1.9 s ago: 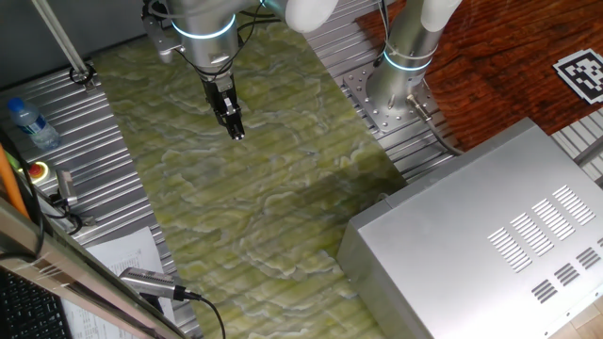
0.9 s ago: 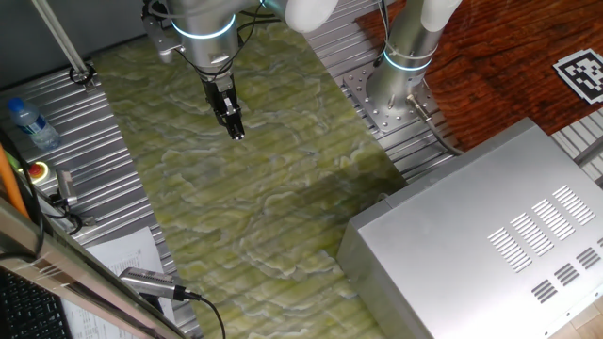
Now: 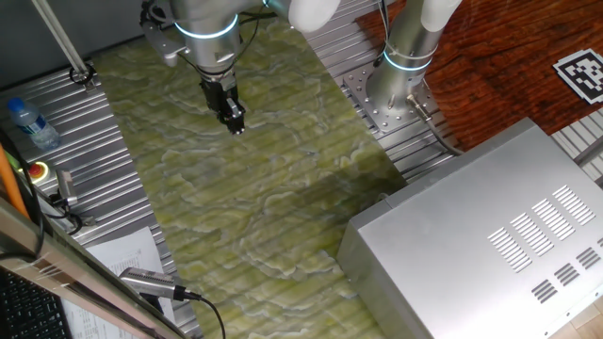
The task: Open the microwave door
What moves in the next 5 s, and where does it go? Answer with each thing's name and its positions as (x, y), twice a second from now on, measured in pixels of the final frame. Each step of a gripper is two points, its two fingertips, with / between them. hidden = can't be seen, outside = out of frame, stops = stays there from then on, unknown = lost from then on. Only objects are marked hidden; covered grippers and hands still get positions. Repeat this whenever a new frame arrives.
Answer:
gripper: (234, 132)/(219, 115) (228, 126)/(225, 124) (230, 126)/(230, 126) (238, 131)/(238, 131) (252, 139)/(252, 139) (256, 147)/(256, 147) stops

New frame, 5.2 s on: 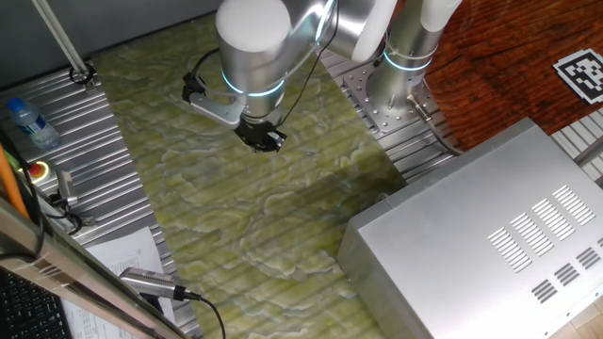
gripper: (256, 148)/(256, 148) (256, 148)/(256, 148) (258, 151)/(258, 151) (258, 151)/(258, 151) (265, 154)/(265, 154) (285, 161)/(285, 161) (287, 161)/(287, 161) (294, 166)/(294, 166) (314, 172)/(311, 172) (324, 173)/(316, 176) (326, 173)/(318, 176)

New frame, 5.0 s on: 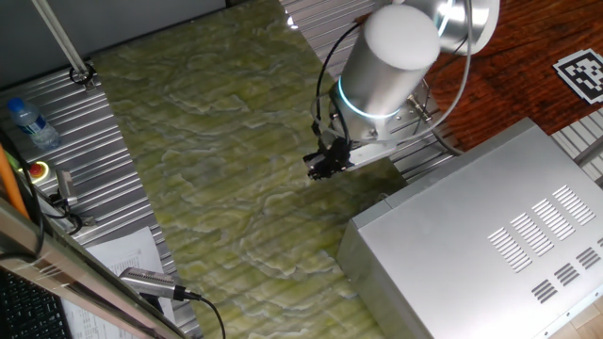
gripper: (326, 173)/(318, 176) (339, 176)/(331, 180) (359, 179)/(351, 184) (360, 178)/(353, 183) (367, 180)/(357, 185) (381, 182)/(373, 187) (383, 184)/(376, 189) (380, 182)/(372, 187) (383, 186)/(375, 191) (383, 194)/(375, 199) (386, 195)/(379, 200)

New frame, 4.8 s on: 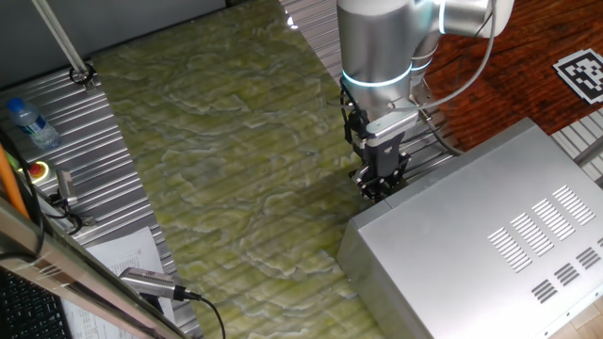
silver microwave door: (446, 176) (446, 176) (446, 176) (445, 175) (443, 173) (442, 171) (440, 169) stops
gripper: (385, 193)/(377, 198) (387, 196)/(379, 200) (385, 197)/(381, 199) (385, 196)/(380, 199) (384, 197)/(380, 200) (374, 177)/(370, 180) (377, 187)/(373, 190) (373, 178)/(369, 181) stops

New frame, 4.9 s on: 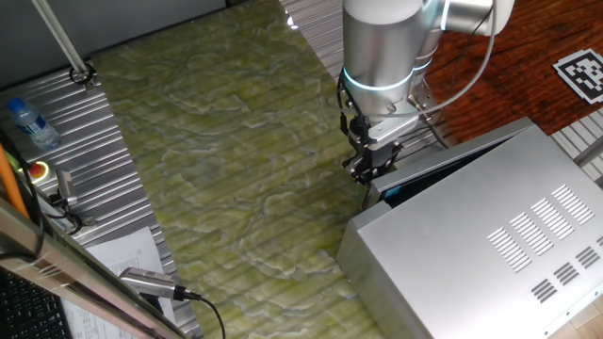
gripper: (374, 179)/(369, 182) (372, 172)/(365, 175) (379, 166)/(354, 175) (380, 147)/(338, 160) (373, 152)/(336, 164) (357, 159)/(330, 164) (352, 163)/(325, 165) (353, 163)/(326, 162) (357, 164)/(326, 160) (354, 163)/(327, 156) (347, 164)/(331, 157)

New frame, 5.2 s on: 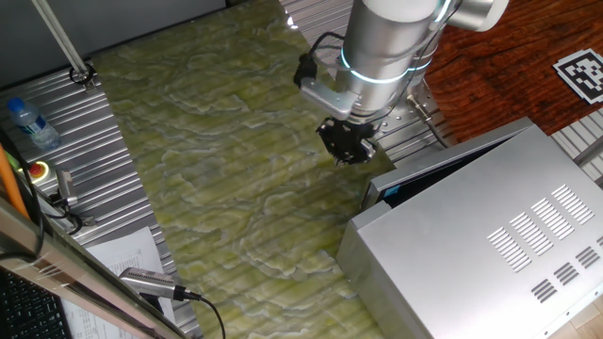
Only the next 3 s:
gripper: (342, 163)/(336, 159) (339, 160)/(339, 160) (326, 156)/(326, 156) (293, 145)/(293, 145) (286, 133)/(286, 133) (286, 133)/(286, 133) (266, 107)/(266, 107)

